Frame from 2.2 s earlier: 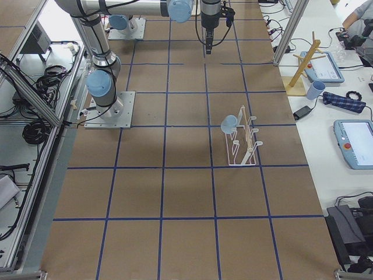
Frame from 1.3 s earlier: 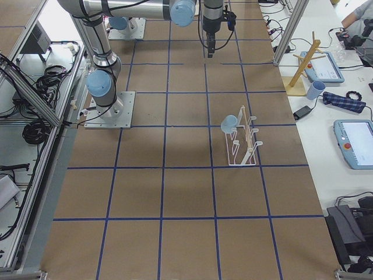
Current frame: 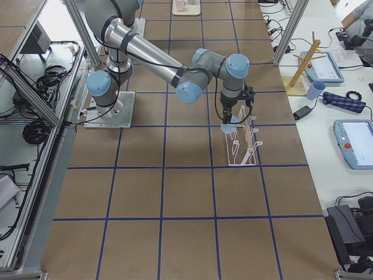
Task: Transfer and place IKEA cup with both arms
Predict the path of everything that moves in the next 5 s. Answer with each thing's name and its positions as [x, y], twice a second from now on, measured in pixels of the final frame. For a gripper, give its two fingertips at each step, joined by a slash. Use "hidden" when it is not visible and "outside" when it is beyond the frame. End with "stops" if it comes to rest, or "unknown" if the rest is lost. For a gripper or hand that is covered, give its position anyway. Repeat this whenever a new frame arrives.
light blue cup: [229, 124] [229, 124] [229, 124] [229, 123] [228, 121] [227, 119] [225, 106] [222, 76] [220, 47] hidden hidden
robot's left gripper: outside/[191, 0] outside/[193, 2] [198, 0]/outside [199, 8]/outside [199, 9]/outside [199, 8]/outside [200, 5]/outside [199, 7]/outside [198, 8]/outside [198, 6]/outside [198, 4]/outside
robot's right gripper: [225, 107]/[225, 123] [226, 111]/[226, 126] [229, 114]/[228, 129] [231, 115]/[230, 131] [231, 118]/[231, 129] [229, 114]/[229, 125] [226, 107]/[226, 118] [224, 88]/[224, 100] [220, 42]/[221, 55] [210, 14]/[214, 26] [203, 7]/[210, 18]

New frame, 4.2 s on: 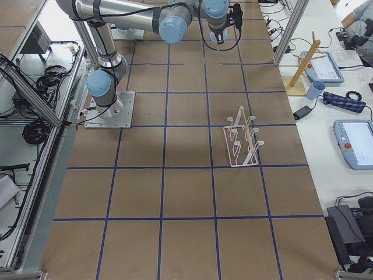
robot's left gripper: [198, 8]/outside [198, 6]/outside [198, 2]/outside [198, 1]/outside [196, 2]/outside [194, 2]/outside outside outside outside outside [200, 2]/[201, 1]
robot's right gripper: [218, 28]/[220, 42] [207, 11]/[212, 23] [200, 4]/[207, 15] outside/[201, 10] outside/[200, 8] outside/[201, 10] outside/[202, 11] [194, 0]/[203, 16] [194, 7]/[203, 23] [195, 18]/[204, 33] [199, 37]/[207, 52]

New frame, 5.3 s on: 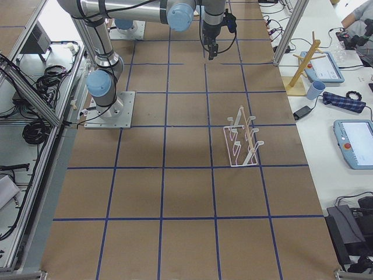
robot's left gripper: [203, 4]/[204, 4] [205, 3]/[205, 2] outside outside outside outside [192, 1]/[192, 1] [192, 3]/[191, 3] [192, 2]/[191, 5] outside outside
robot's right gripper: [206, 45]/[211, 59] [209, 40]/[209, 52] [210, 45]/[209, 55] [209, 42]/[209, 54] [203, 44]/[203, 56] [207, 42]/[208, 55] [202, 43]/[203, 54] [200, 41]/[200, 53] [200, 37]/[201, 49] [201, 34]/[203, 46] [201, 34]/[202, 46]

